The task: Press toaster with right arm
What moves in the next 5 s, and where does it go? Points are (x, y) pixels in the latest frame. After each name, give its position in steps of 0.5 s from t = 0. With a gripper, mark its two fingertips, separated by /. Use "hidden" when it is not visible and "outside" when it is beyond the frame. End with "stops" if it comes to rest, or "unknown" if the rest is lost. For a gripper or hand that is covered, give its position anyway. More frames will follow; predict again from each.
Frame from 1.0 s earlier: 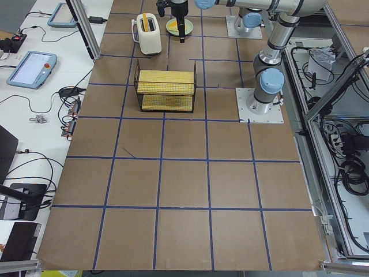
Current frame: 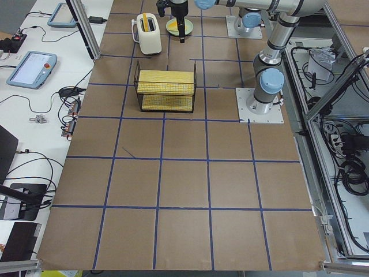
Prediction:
left gripper: outside outside outside (146, 3)/(147, 3) (144, 6)/(145, 6) (142, 10)/(144, 10) (142, 13)/(143, 13) (142, 16)/(143, 16) (143, 18)/(144, 18) stops

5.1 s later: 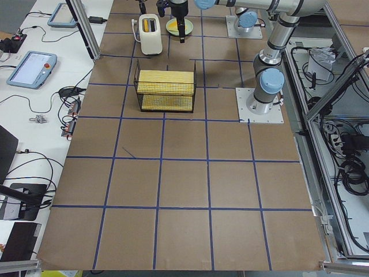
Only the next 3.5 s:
left gripper: (144, 18)/(145, 18) (142, 13)/(144, 13) (141, 9)/(142, 9) (139, 4)/(140, 4) outside outside outside outside

